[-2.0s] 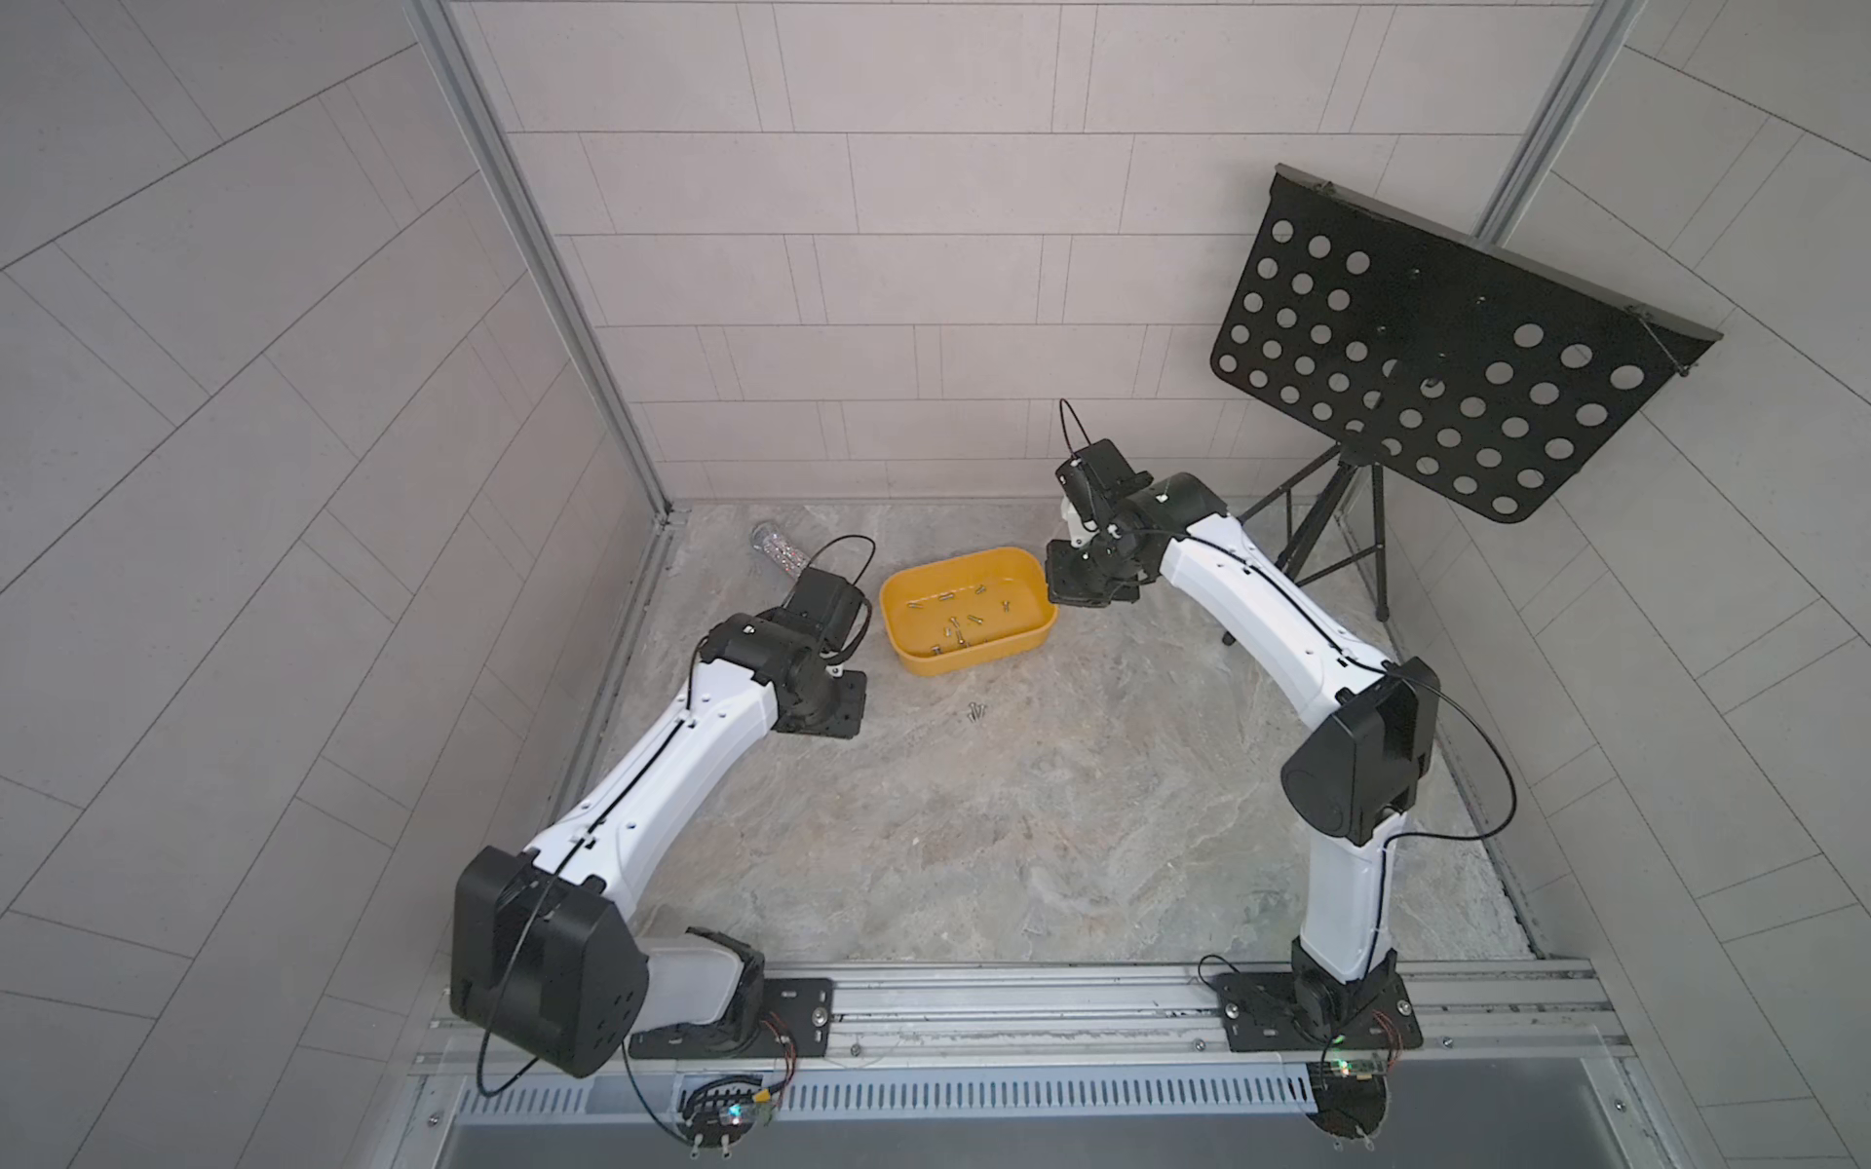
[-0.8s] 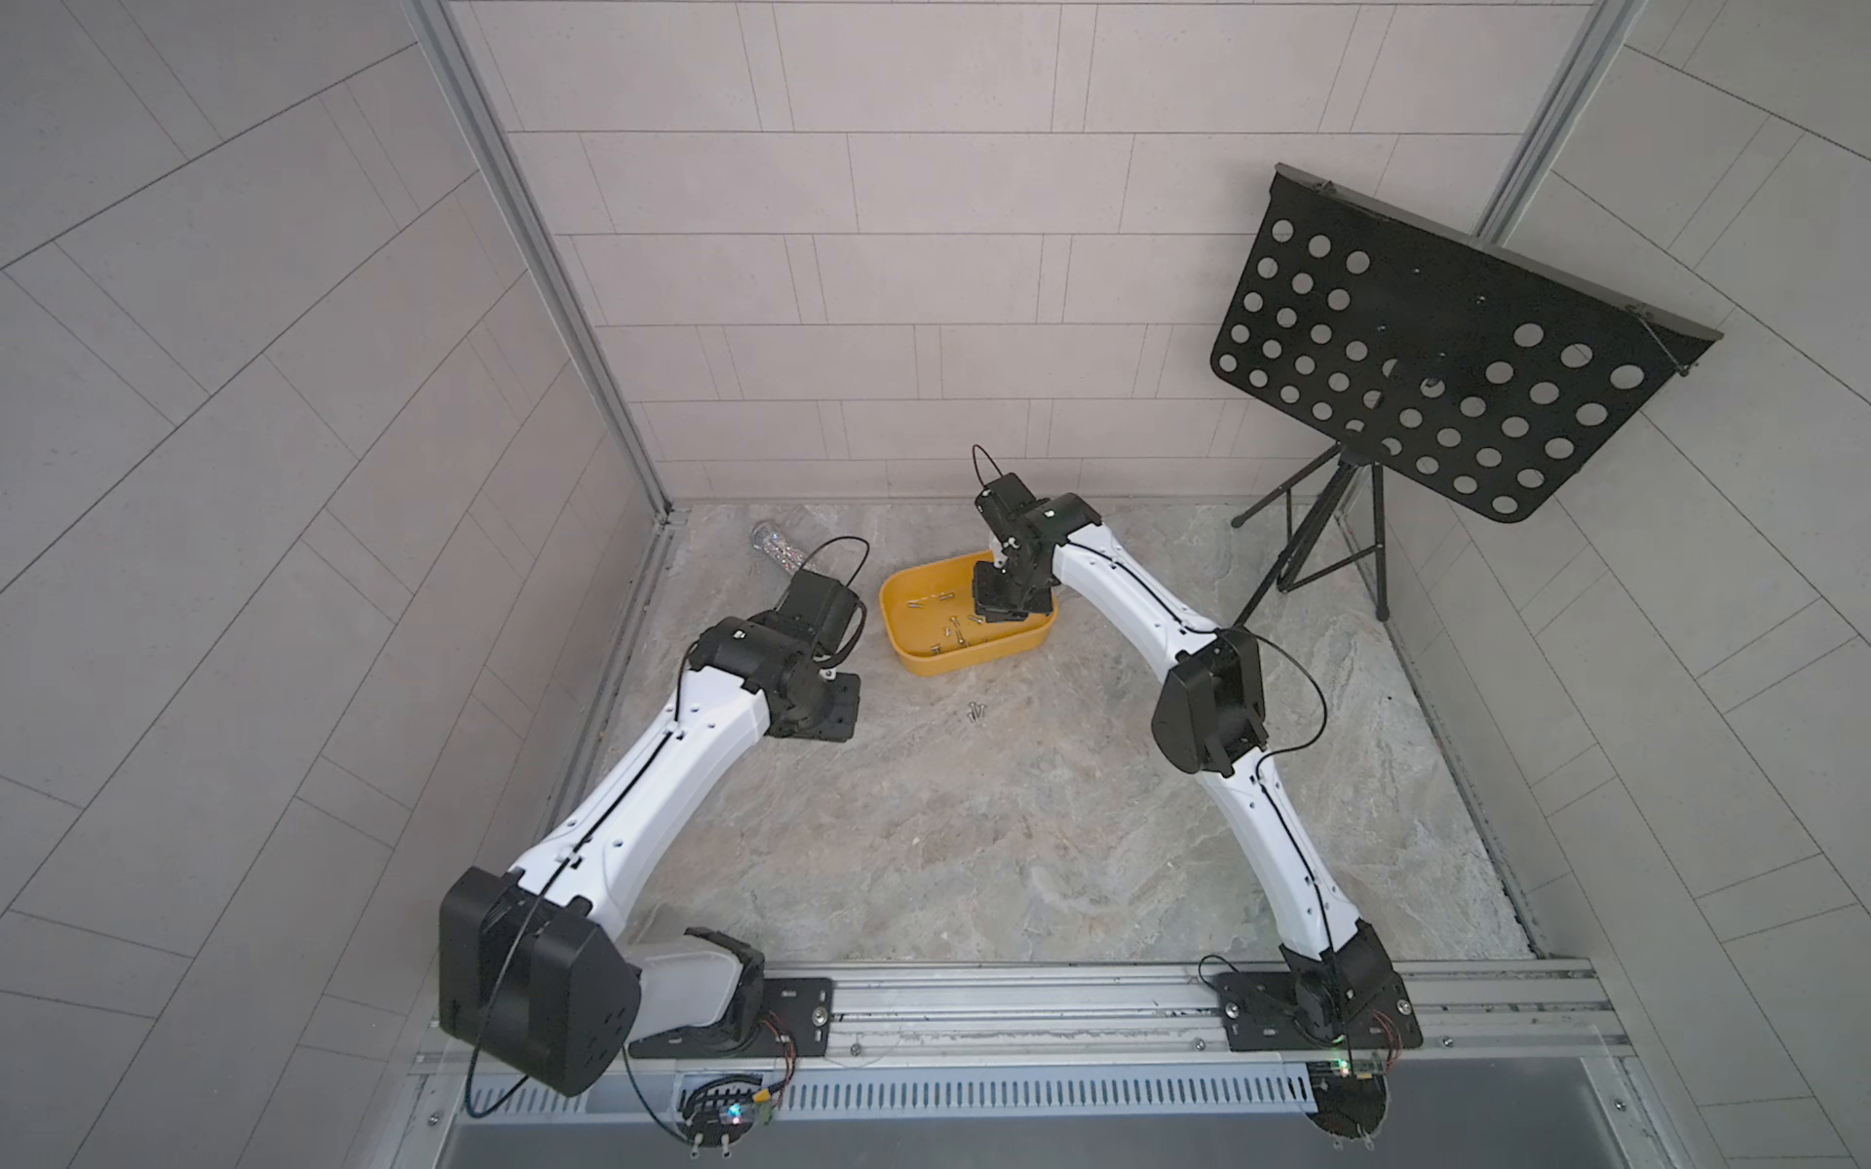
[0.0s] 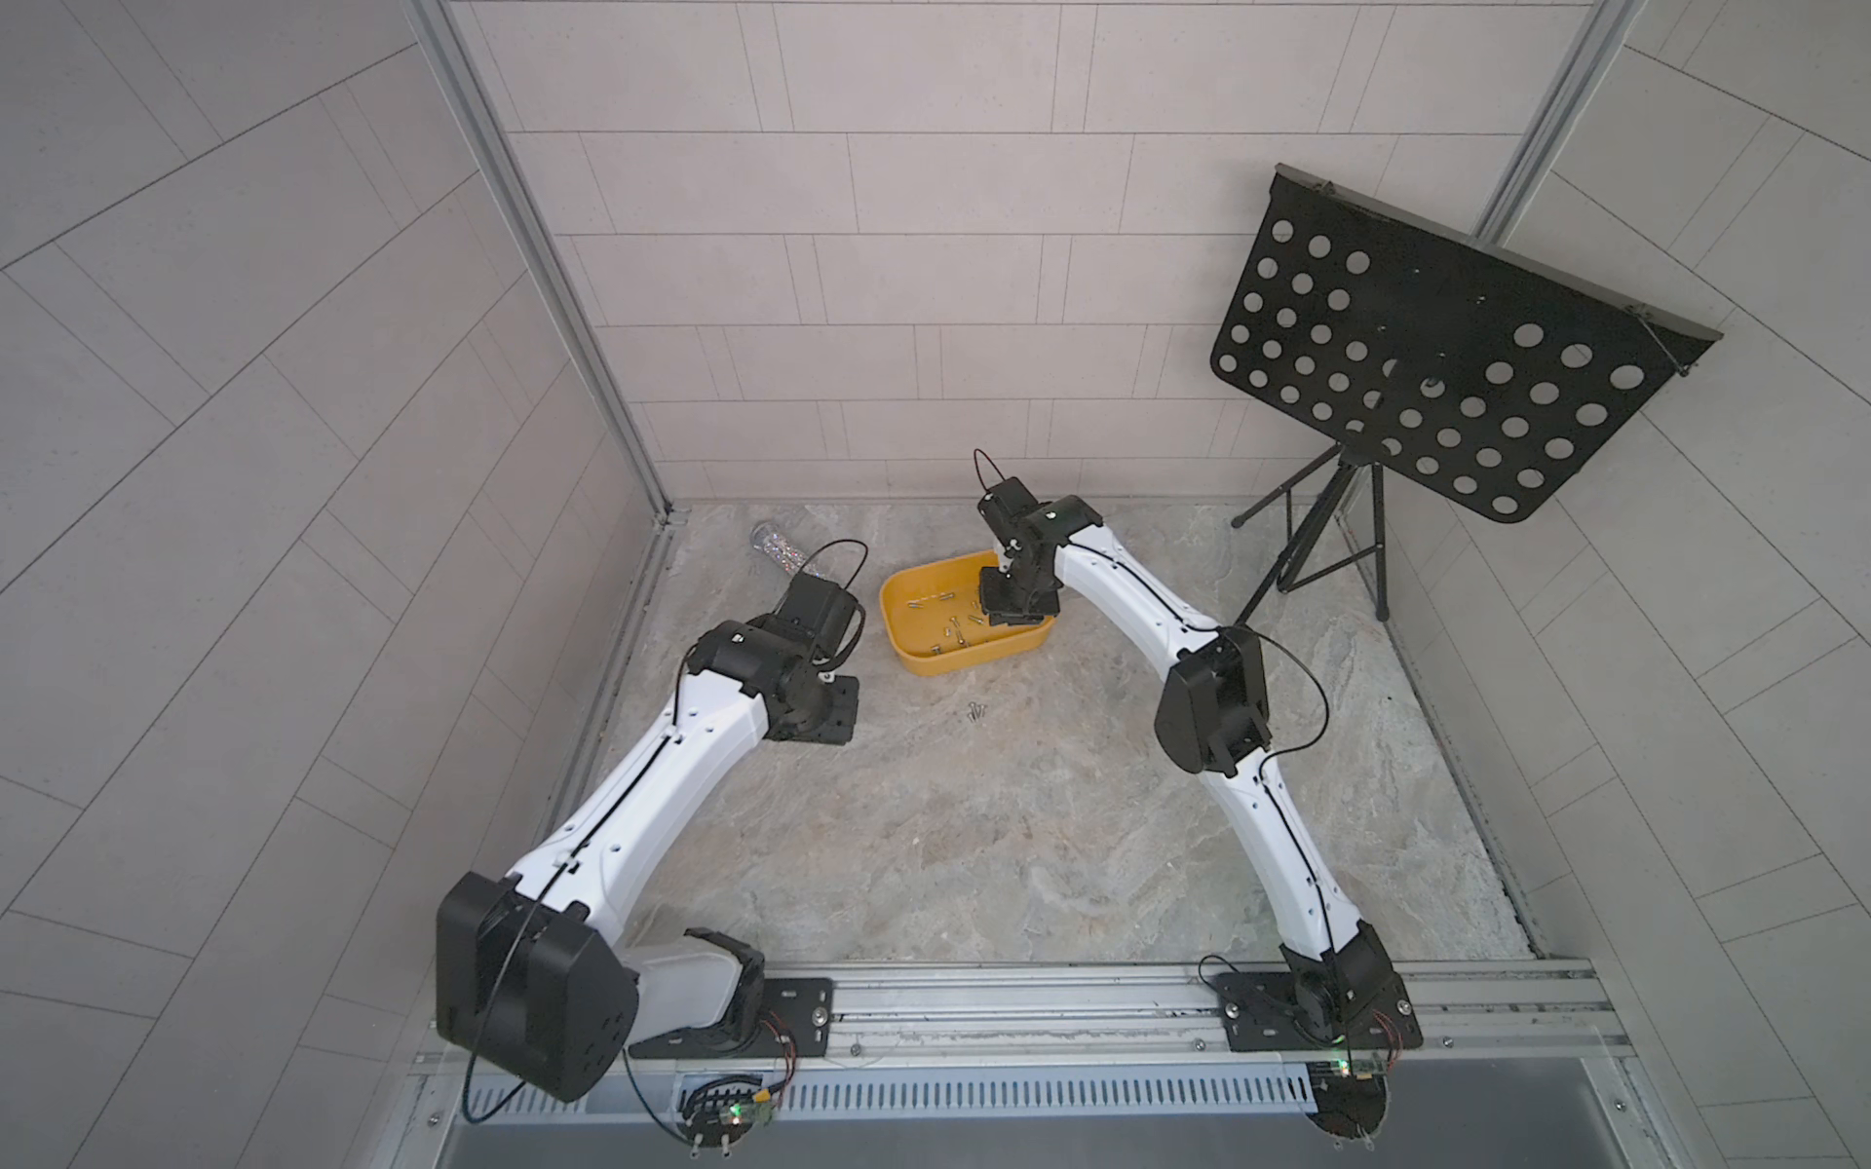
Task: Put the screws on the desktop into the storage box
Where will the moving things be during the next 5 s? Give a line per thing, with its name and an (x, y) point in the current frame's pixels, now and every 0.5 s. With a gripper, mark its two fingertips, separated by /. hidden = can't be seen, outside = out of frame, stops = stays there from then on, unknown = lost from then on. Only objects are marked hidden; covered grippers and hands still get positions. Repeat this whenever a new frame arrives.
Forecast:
left gripper: (813, 725)/(830, 728) (810, 726)/(827, 729) (807, 728)/(824, 731) (807, 734)/(824, 737) (859, 742)/(877, 745) (925, 728)/(942, 731) (965, 716)/(982, 719) stops
right gripper: (1014, 620)/(1026, 617) (1033, 625)/(1045, 624) (1052, 631)/(1064, 631) (1068, 640)/(1084, 640) (1116, 653)/(1133, 655) (1186, 660)/(1202, 666) stops

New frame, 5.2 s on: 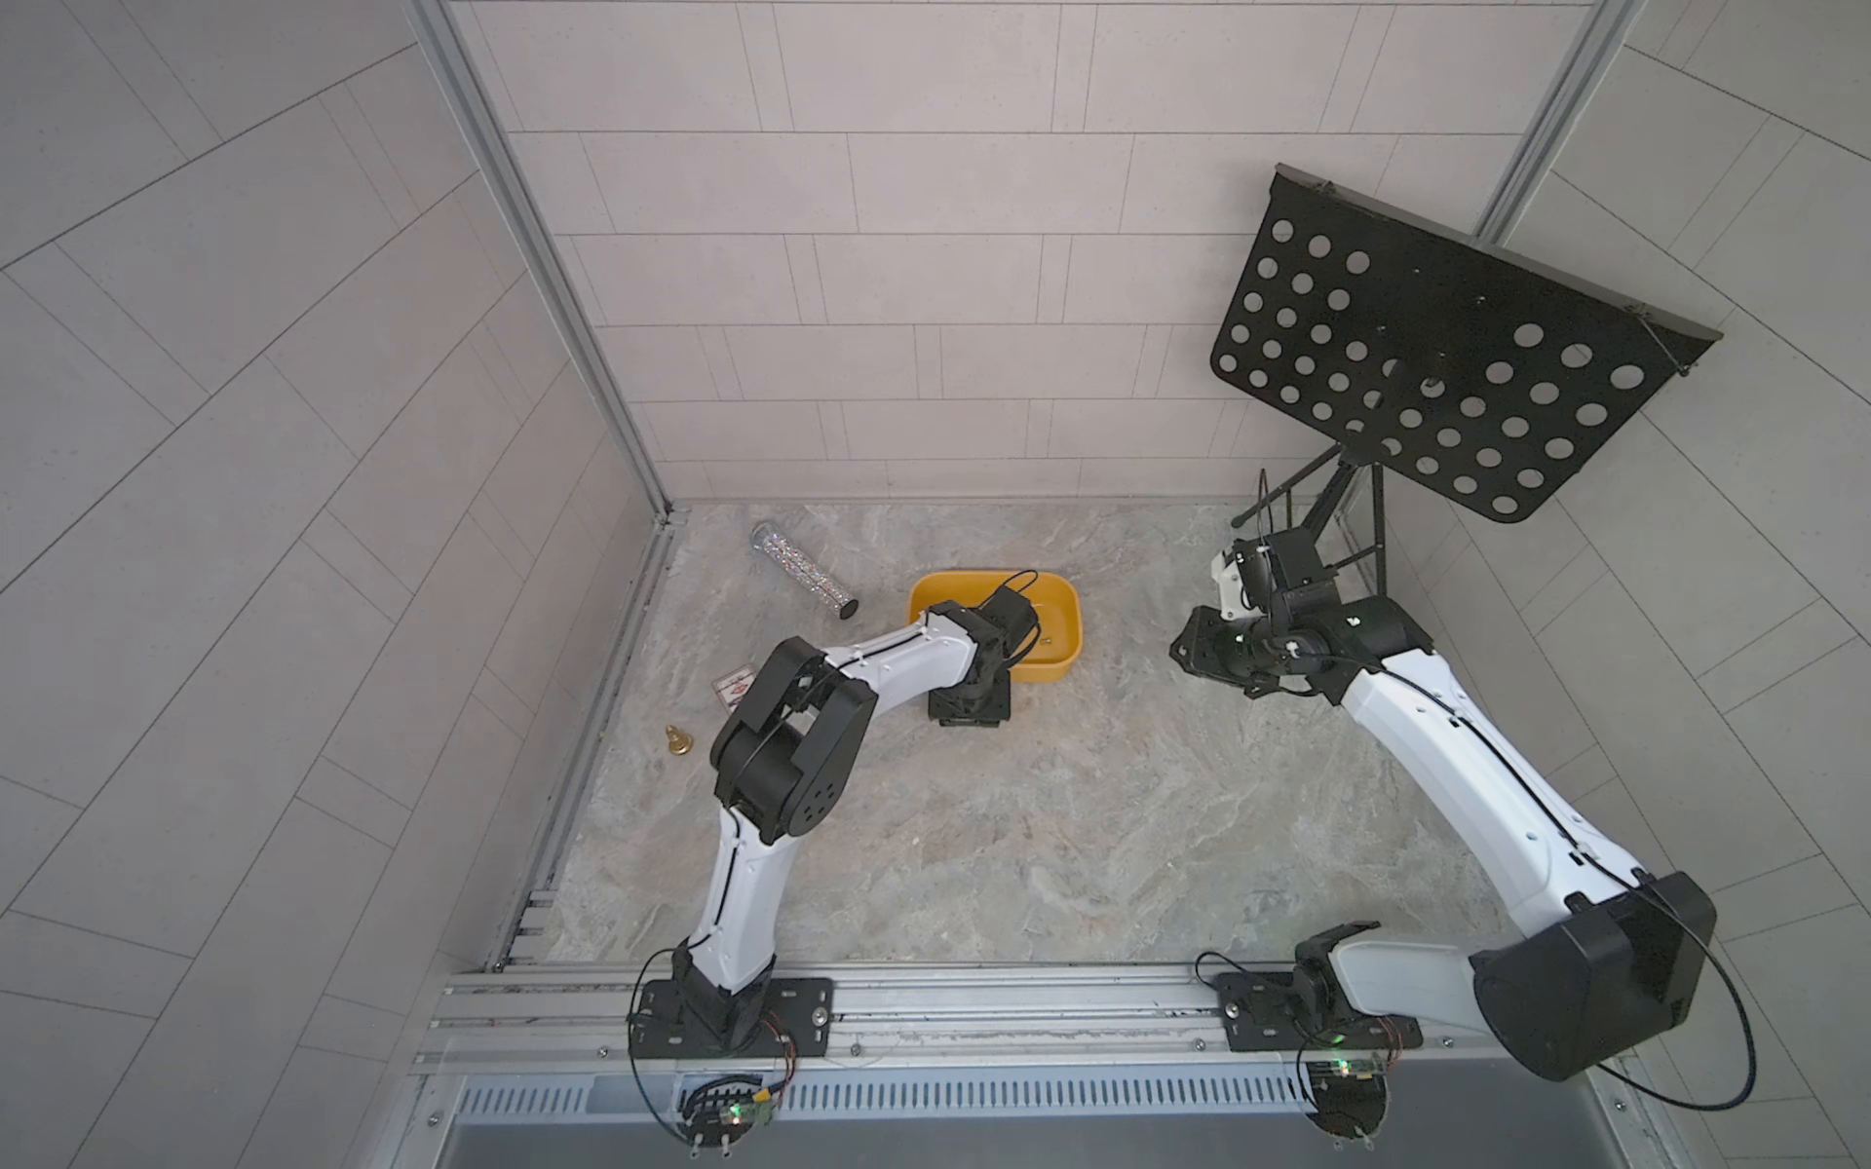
left gripper: (965, 710)/(982, 713) (962, 713)/(979, 716) (963, 713)/(974, 715) (960, 718)/(966, 718) (949, 720)/(955, 720) (940, 709)/(946, 709) (958, 655)/(964, 655) (964, 621)/(970, 621) (948, 622)/(958, 622) (940, 620)/(957, 620) (881, 621)/(899, 621)

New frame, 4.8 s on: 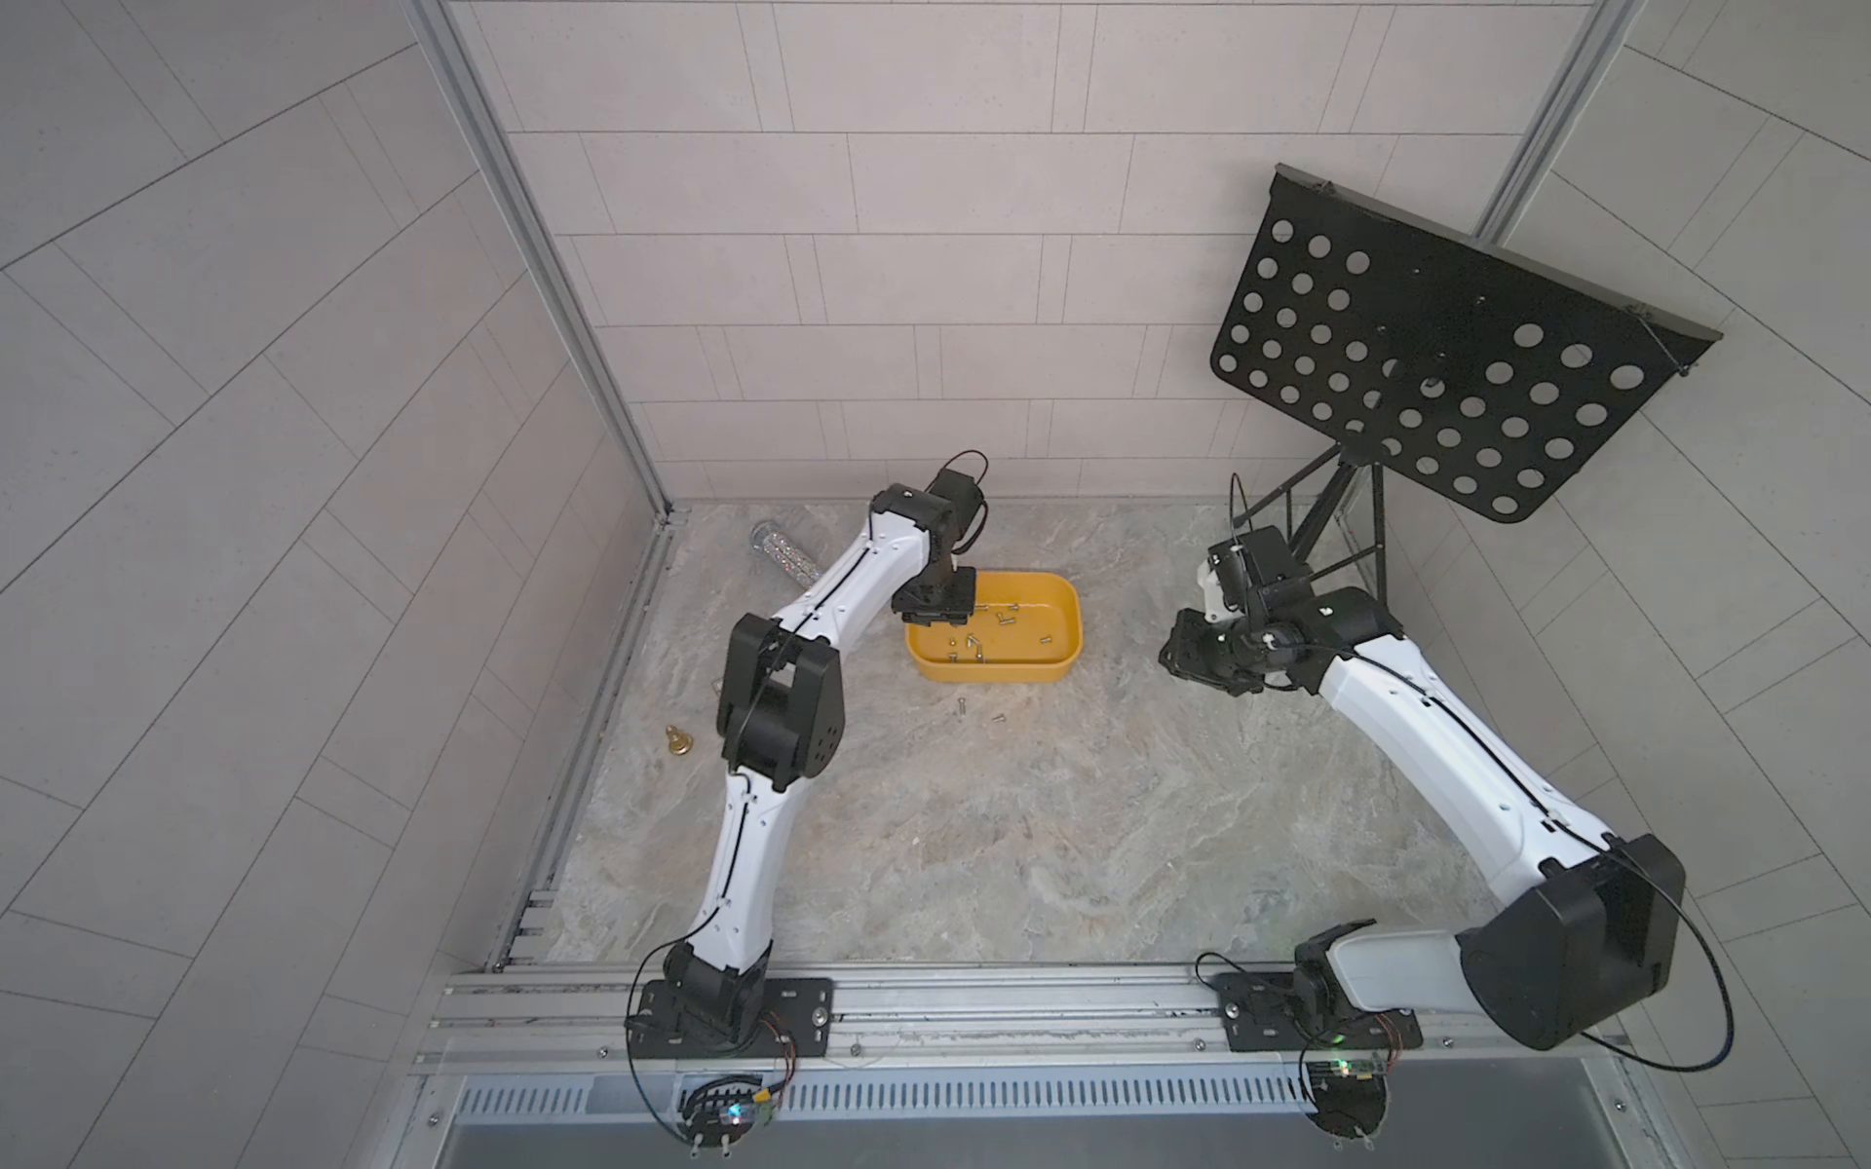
left gripper: (933, 617)/(950, 617) (804, 628)/(822, 628) (760, 693)/(778, 690) stops
right gripper: (1184, 666)/(1199, 675) (1155, 678)/(1172, 684) (1108, 707)/(1126, 710) (1061, 704)/(1079, 704) (1020, 705)/(1037, 705) (1005, 710)/(1022, 710) (999, 710)/(1017, 710) (996, 710)/(1013, 710) (992, 710)/(1009, 710) (991, 708)/(1009, 708) (979, 693)/(997, 691)

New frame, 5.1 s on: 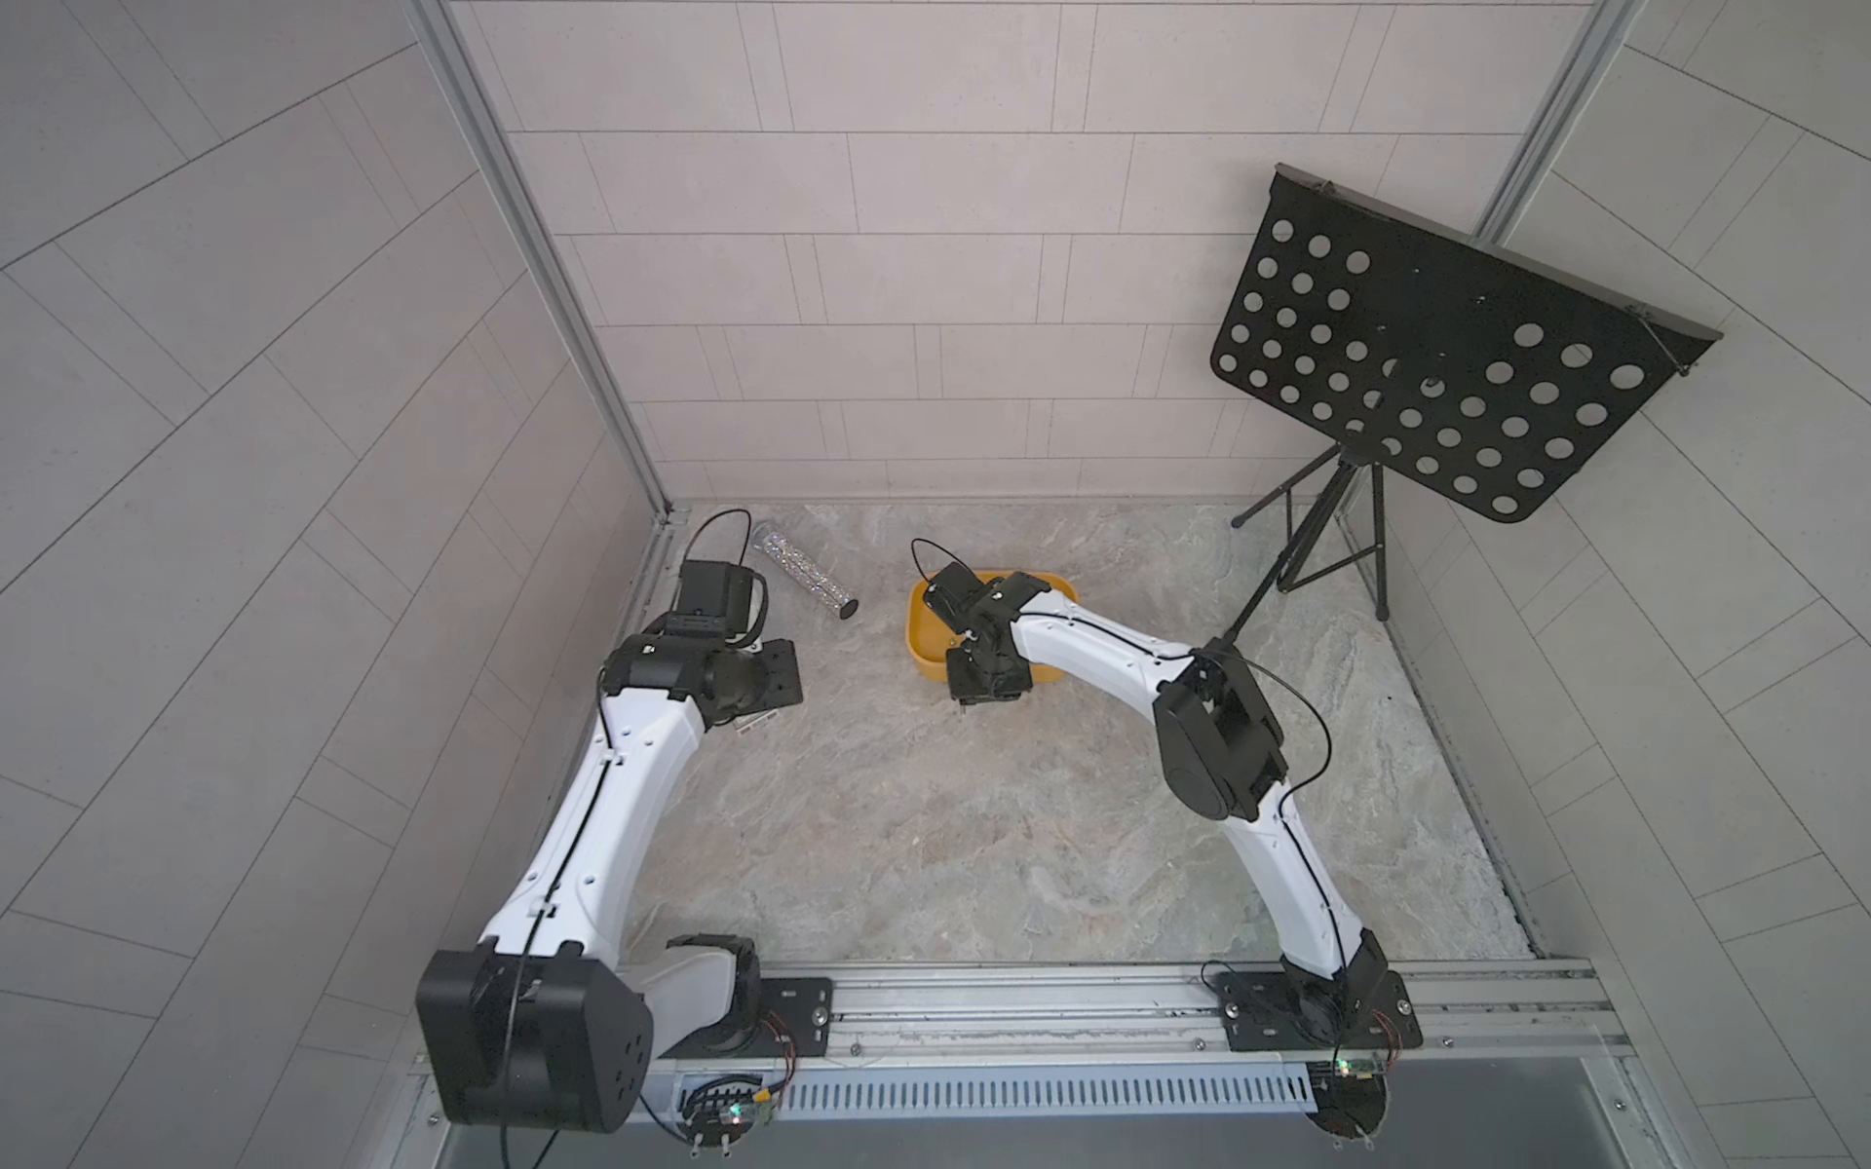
small metal screw: hidden hidden (985, 696) (985, 696) (985, 696) hidden hidden hidden hidden hidden (1038, 605)
right gripper: (976, 690)/(994, 687) (979, 687)/(997, 684) (976, 678)/(994, 675) (976, 681)/(994, 678) (980, 687)/(993, 685) (987, 688)/(993, 688) (994, 678)/(1000, 678) (1017, 605)/(1023, 605) (1055, 587)/(1061, 587) stops

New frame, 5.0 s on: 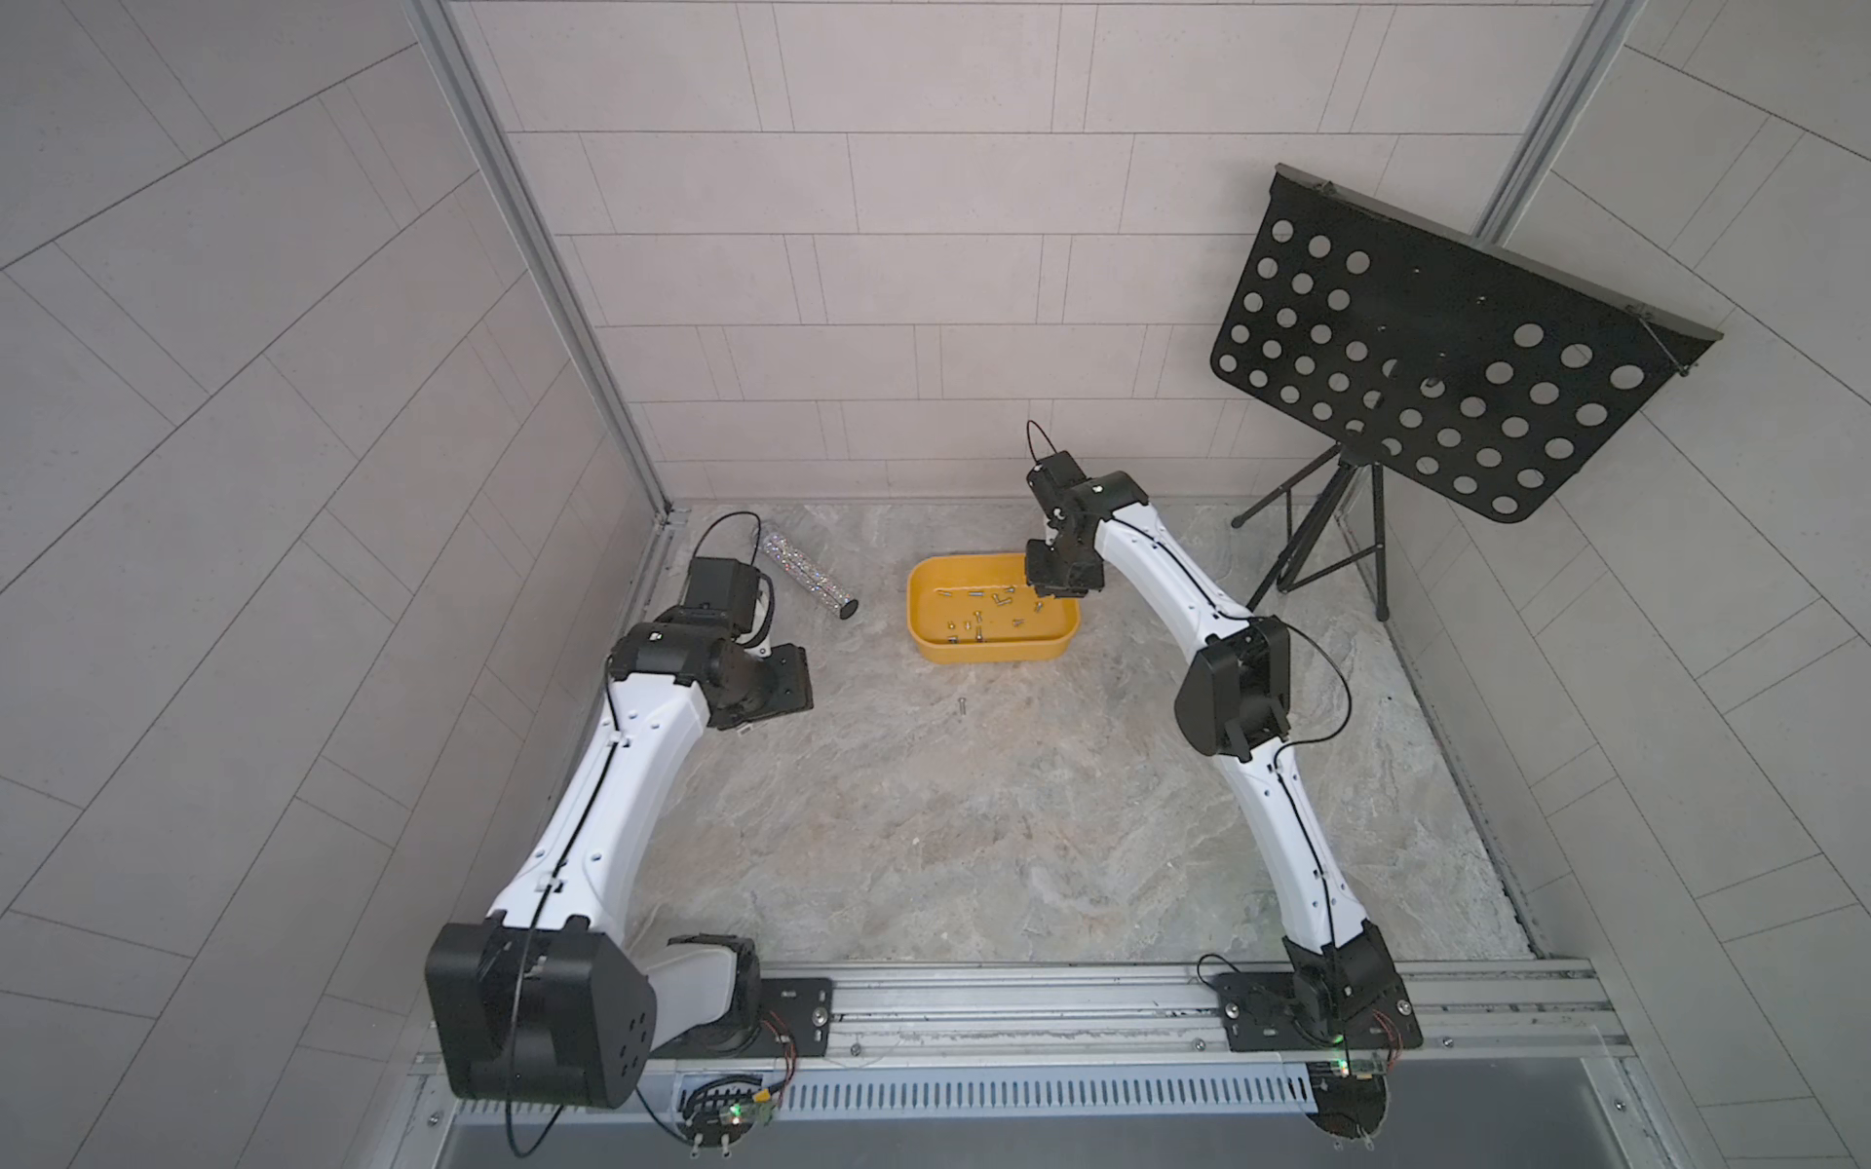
left gripper: (766, 707)/(784, 704) (827, 703)/(845, 704) (881, 696)/(899, 698) (921, 689)/(938, 692) (943, 693)/(961, 696) (956, 696)/(973, 698) (960, 698)/(969, 698) (959, 692)/(964, 692) (953, 681)/(959, 681) (970, 625)/(976, 625) (961, 612)/(967, 612)
right gripper: (1047, 593)/(1064, 593) (1121, 596)/(1138, 598) (1187, 614)/(1204, 620) (1208, 621)/(1225, 627) stops

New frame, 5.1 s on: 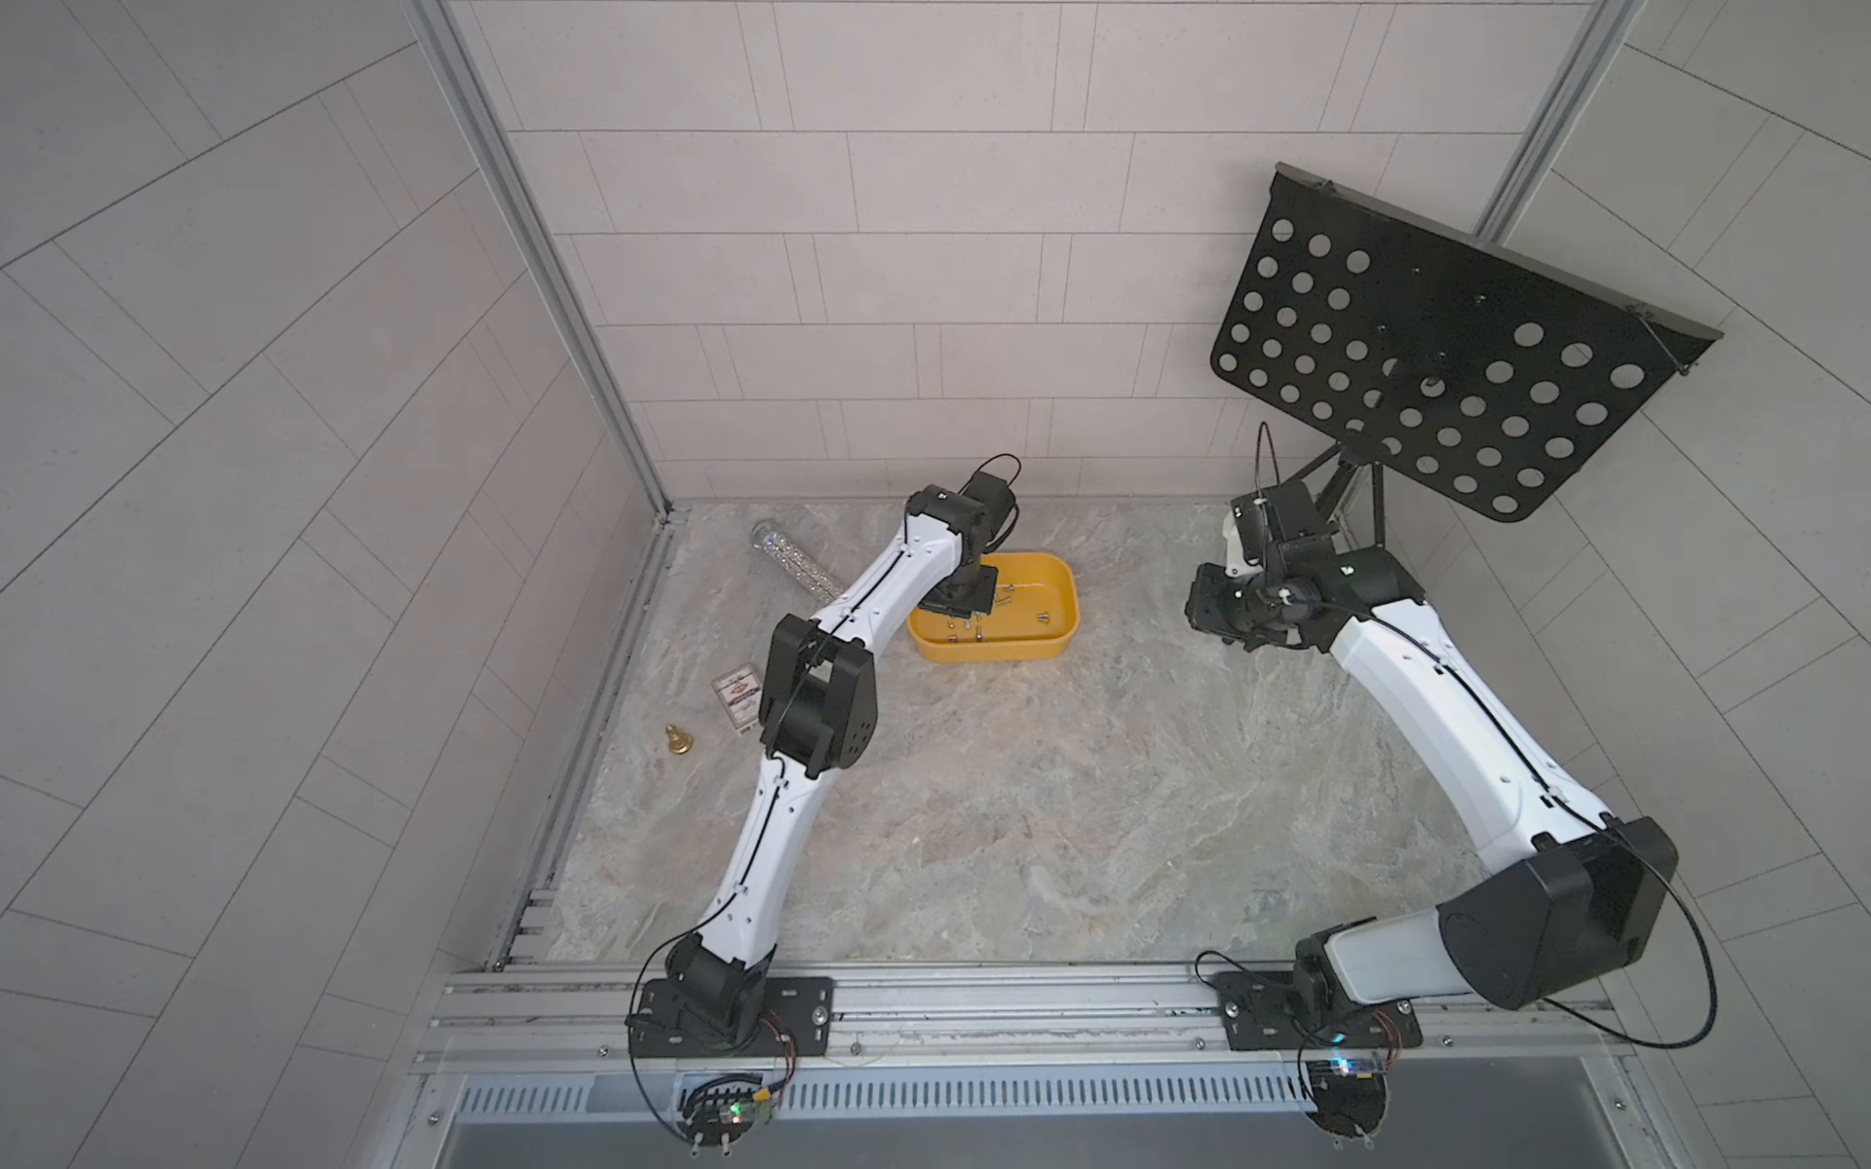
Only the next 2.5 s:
left gripper: (959, 611)/(965, 611) (952, 613)/(967, 616) (847, 621)/(865, 624) (795, 633)/(813, 634) (763, 647)/(780, 646) (737, 658)/(754, 655)
right gripper: (1210, 620)/(1228, 625) (1208, 624)/(1225, 630) (1228, 665)/(1246, 669) (1237, 669)/(1255, 672) (1242, 661)/(1259, 664) (1245, 655)/(1263, 658)

